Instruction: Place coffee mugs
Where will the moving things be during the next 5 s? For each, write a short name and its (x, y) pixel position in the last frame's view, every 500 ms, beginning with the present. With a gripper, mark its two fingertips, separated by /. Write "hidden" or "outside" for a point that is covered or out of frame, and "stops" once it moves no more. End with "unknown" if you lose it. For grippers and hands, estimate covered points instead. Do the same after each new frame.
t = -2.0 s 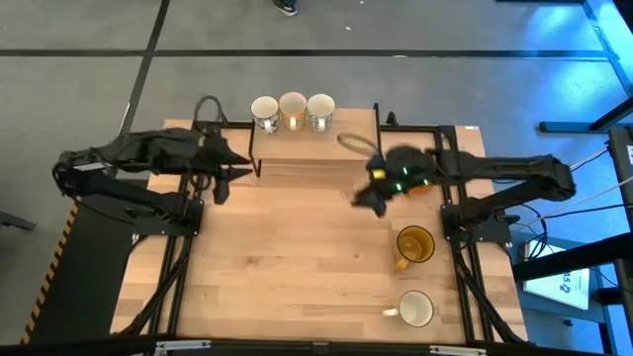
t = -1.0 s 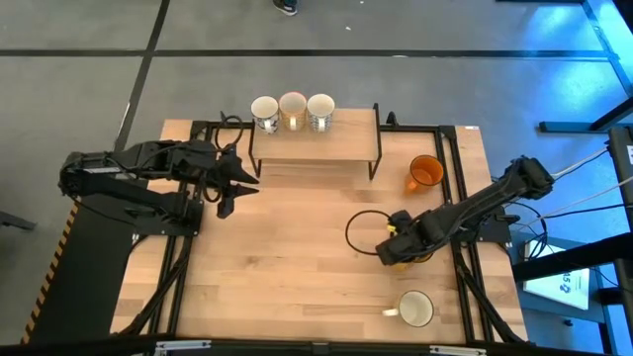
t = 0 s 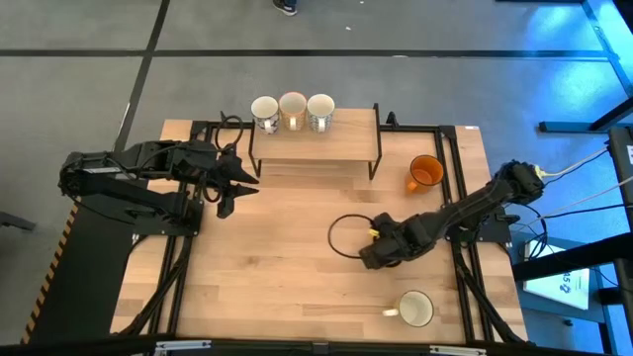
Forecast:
robot's left gripper: (259, 184)/(259, 191) (258, 184)/(258, 192) (256, 185)/(256, 192) (258, 180)/(260, 189) (281, 201)/(285, 211) (308, 223)/(314, 232) (317, 229)/(324, 237) (323, 229)/(329, 238) (324, 226)/(331, 234) (327, 223)/(333, 231) (329, 223)/(332, 227)
robot's right gripper: (376, 247)/(376, 246) (334, 231)/(334, 230) (320, 223)/(324, 221) (313, 221)/(321, 212) (354, 223)/(356, 210) (376, 225)/(377, 213) stops

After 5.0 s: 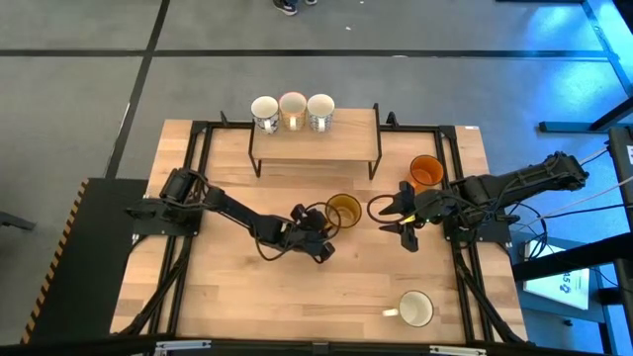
yellow mug: (341, 214) (325, 193) (288, 168) (262, 149) (263, 143) stops
robot's left gripper: (329, 223)/(332, 227) (317, 208)/(320, 212) (265, 175)/(269, 177) (257, 164)/(262, 166) (257, 161)/(262, 163) (256, 158)/(261, 159) (254, 155)/(260, 156) (254, 155)/(260, 156) (252, 156)/(263, 158) (248, 154)/(258, 157) (248, 148)/(258, 152)

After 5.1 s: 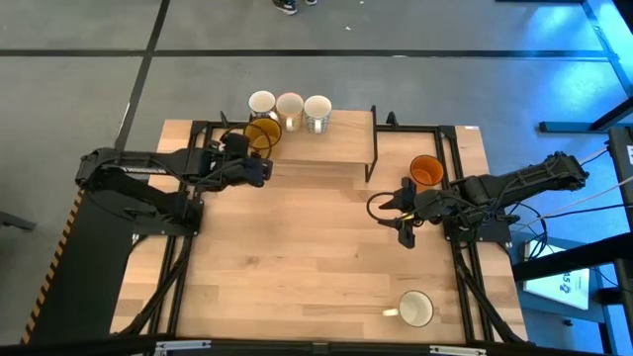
orange mug: (423, 175) (423, 175) (423, 175) (423, 175) (423, 175) (424, 176) (425, 180) (390, 211) (361, 231) (342, 227) (335, 226)
robot's left gripper: (249, 146)/(259, 150) (253, 150)/(263, 155) (250, 170)/(255, 179) (249, 197)/(251, 207) (248, 199)/(251, 208) (248, 197)/(251, 206) stops
robot's right gripper: (378, 223)/(379, 210) (378, 223)/(379, 210) (376, 210)/(379, 198) (405, 187)/(414, 181) (412, 176)/(422, 171) (409, 179)/(417, 175) (413, 182)/(413, 182) (394, 212)/(394, 212) (356, 244)/(356, 244) (335, 246)/(335, 245) (339, 250)/(342, 239)

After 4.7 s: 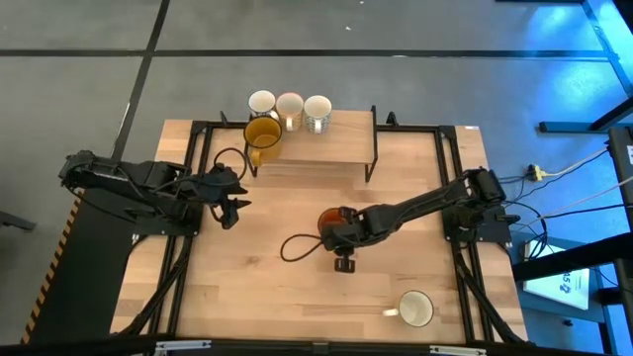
orange mug: (334, 225) (335, 226) (336, 227) (336, 227) (335, 227) (323, 216) (311, 179) (303, 148) (300, 143) (301, 138) (300, 136)
robot's left gripper: (248, 193)/(251, 203) (248, 193)/(251, 203) (248, 193)/(251, 202) (248, 194)/(251, 203) (248, 193)/(251, 203) (239, 191)/(241, 202) (227, 180)/(228, 191) (224, 178)/(225, 189) stops
robot's right gripper: (333, 246)/(334, 242) (354, 250)/(361, 238) (344, 256)/(354, 246) (341, 255)/(351, 246) (341, 249)/(345, 246) (333, 249)/(336, 247) (310, 201)/(314, 199) (305, 170)/(309, 168) (302, 165)/(306, 164) (303, 159)/(307, 158) (302, 157)/(306, 156)

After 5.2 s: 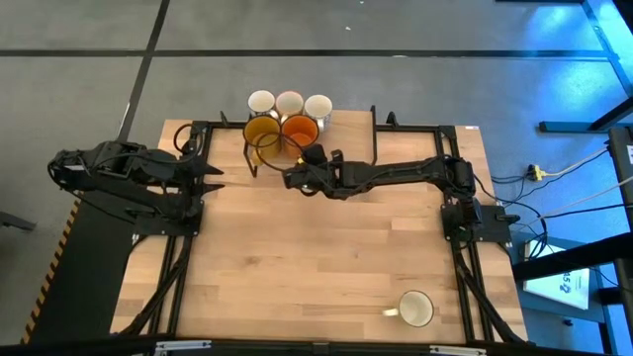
robot's right gripper: (300, 157)/(305, 155) (293, 160)/(301, 157) (294, 158)/(302, 155) (293, 159)/(301, 155) (291, 159)/(304, 153) (291, 153)/(309, 146) (287, 166)/(303, 155) (319, 276)/(333, 264) (373, 317)/(393, 316) (389, 304)/(404, 304) (394, 301)/(398, 301)

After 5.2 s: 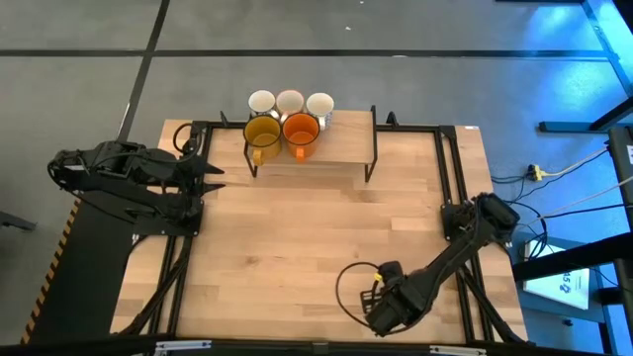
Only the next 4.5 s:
cream mug with dark rim: hidden hidden hidden (351, 139) (346, 139) (340, 138) (337, 137) (336, 136) hidden (335, 135)
robot's left gripper: (226, 174)/(226, 186) (226, 174)/(226, 186) (225, 169)/(226, 181) (222, 158)/(226, 169) (221, 157)/(226, 167) (222, 157)/(226, 167) (222, 157)/(226, 167) (222, 157)/(226, 167) (231, 168)/(233, 180) (242, 208)/(242, 208)
robot's right gripper: (389, 298)/(390, 297) (331, 244)/(332, 243) (326, 179)/(326, 178) (343, 147)/(343, 147) (337, 148)/(338, 148) (330, 148)/(332, 145) (320, 145)/(324, 139) (317, 137)/(322, 131) (310, 155)/(312, 147) (288, 190)/(288, 188)

